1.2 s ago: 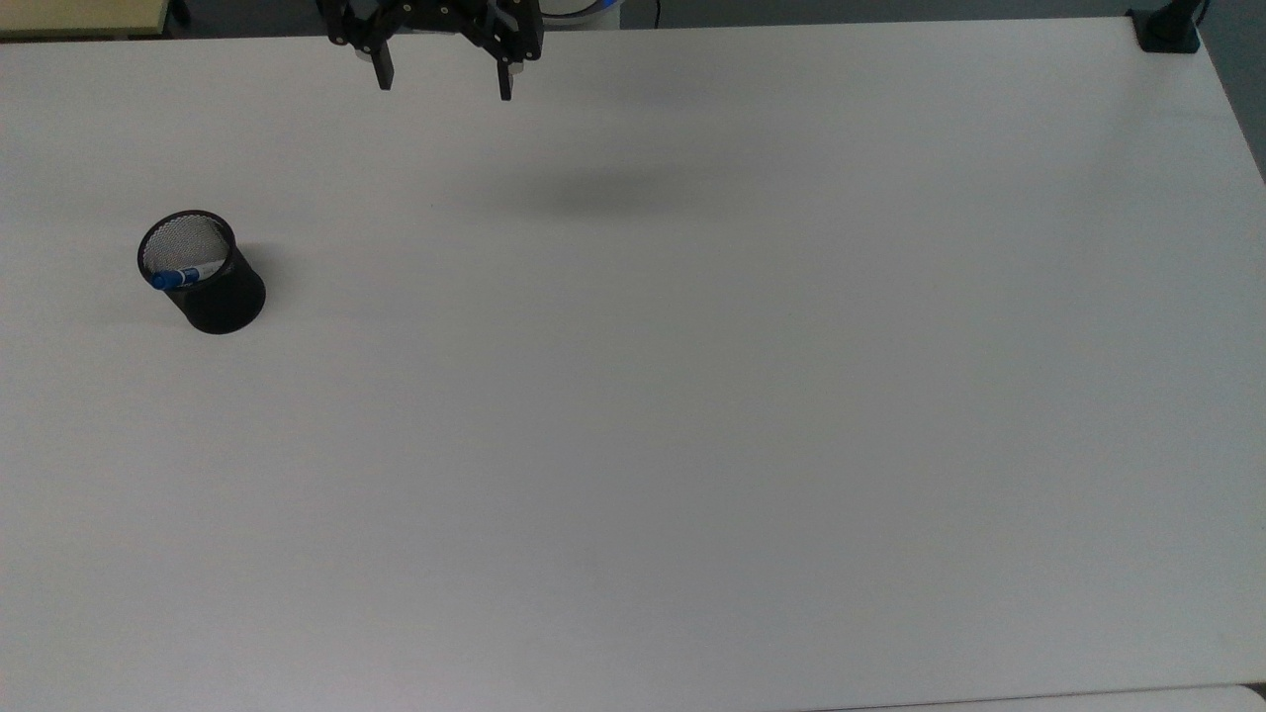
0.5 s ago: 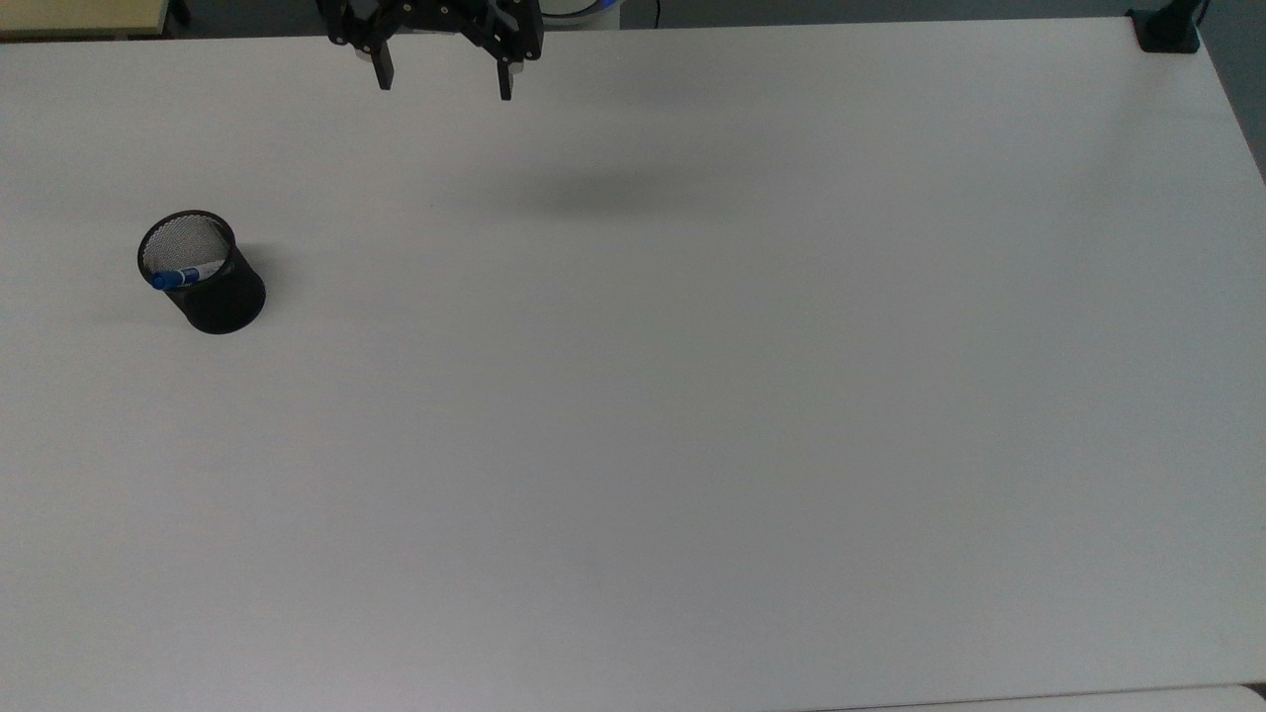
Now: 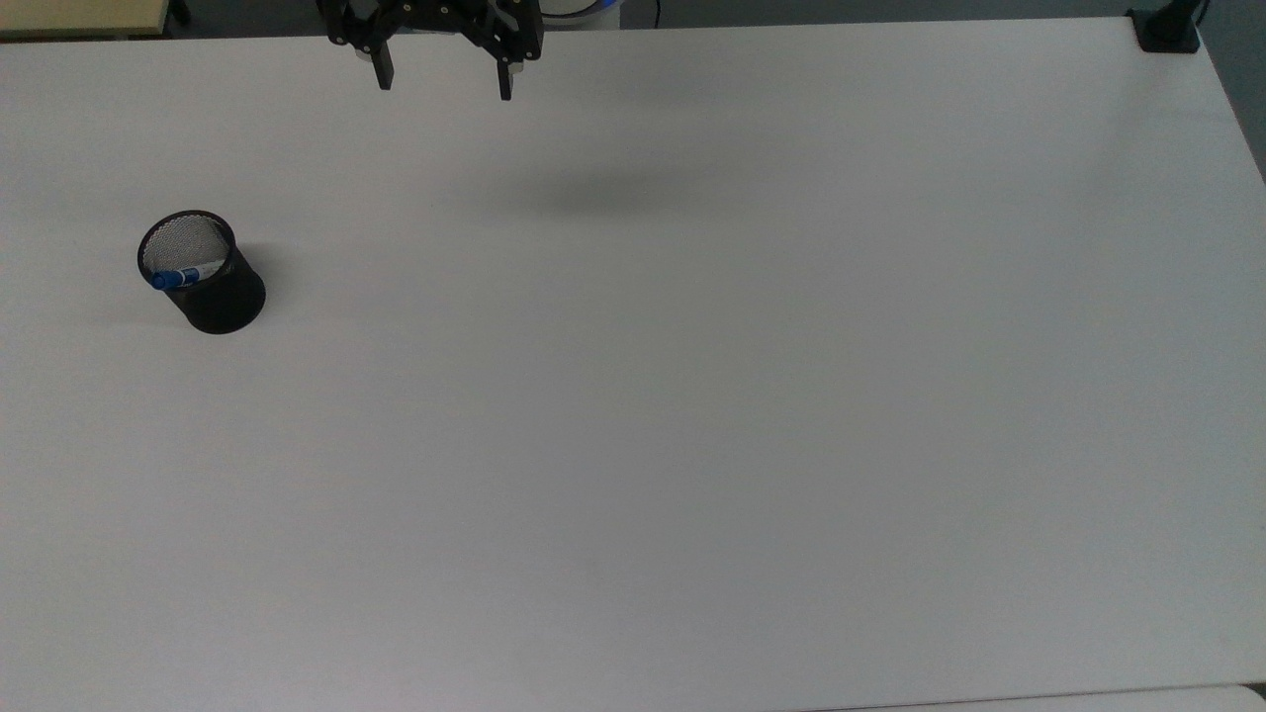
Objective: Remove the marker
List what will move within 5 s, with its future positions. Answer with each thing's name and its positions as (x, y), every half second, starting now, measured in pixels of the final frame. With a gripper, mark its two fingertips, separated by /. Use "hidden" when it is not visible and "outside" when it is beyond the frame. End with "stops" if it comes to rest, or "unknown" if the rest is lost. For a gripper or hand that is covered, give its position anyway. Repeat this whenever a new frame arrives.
blue-capped white marker: (198, 273) (198, 273) (198, 273) (198, 273) (198, 273) (198, 273) (198, 273) (198, 272) (194, 260) (171, 189) (297, 95)
gripper: (391, 82)/(501, 92) (390, 82)/(500, 92) (390, 82)/(500, 92) (375, 79)/(485, 91) (218, 68)/(333, 94) (117, 166)/(229, 193) (108, 250)/(210, 275) (137, 284)/(205, 300) (153, 289)/(171, 294) (111, 196)/(131, 202) (273, 119)/(293, 121)

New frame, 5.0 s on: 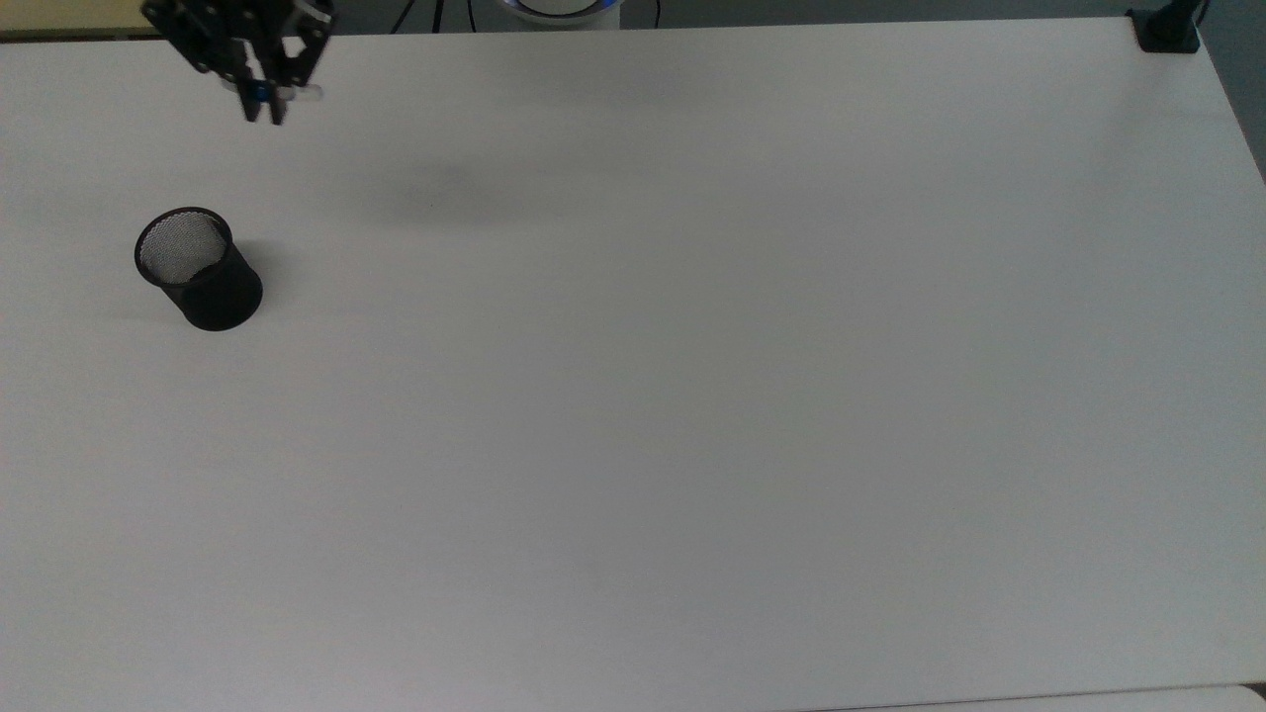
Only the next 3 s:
blue-capped white marker: (287, 91) (412, 143) (447, 200) (457, 246) (459, 261) stops
gripper: (253, 114)/(273, 117) (395, 185)/(413, 184) (435, 264)/(451, 263) (440, 301)/(467, 301) (410, 297)/(499, 306) (324, 150)/(431, 167) (311, 57)/(420, 74)

